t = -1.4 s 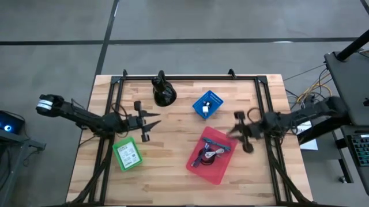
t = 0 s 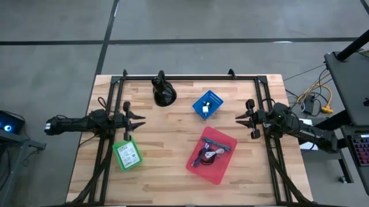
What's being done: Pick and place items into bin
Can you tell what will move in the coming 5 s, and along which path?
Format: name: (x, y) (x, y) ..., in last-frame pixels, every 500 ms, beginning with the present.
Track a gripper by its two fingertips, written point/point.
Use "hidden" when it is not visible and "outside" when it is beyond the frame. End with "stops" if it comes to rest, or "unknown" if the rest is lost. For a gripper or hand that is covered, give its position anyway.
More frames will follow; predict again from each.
robot's right gripper: (235, 121)/(235, 119) (234, 115)/(234, 115) (232, 113)/(232, 113) (232, 118)/(232, 118) stops

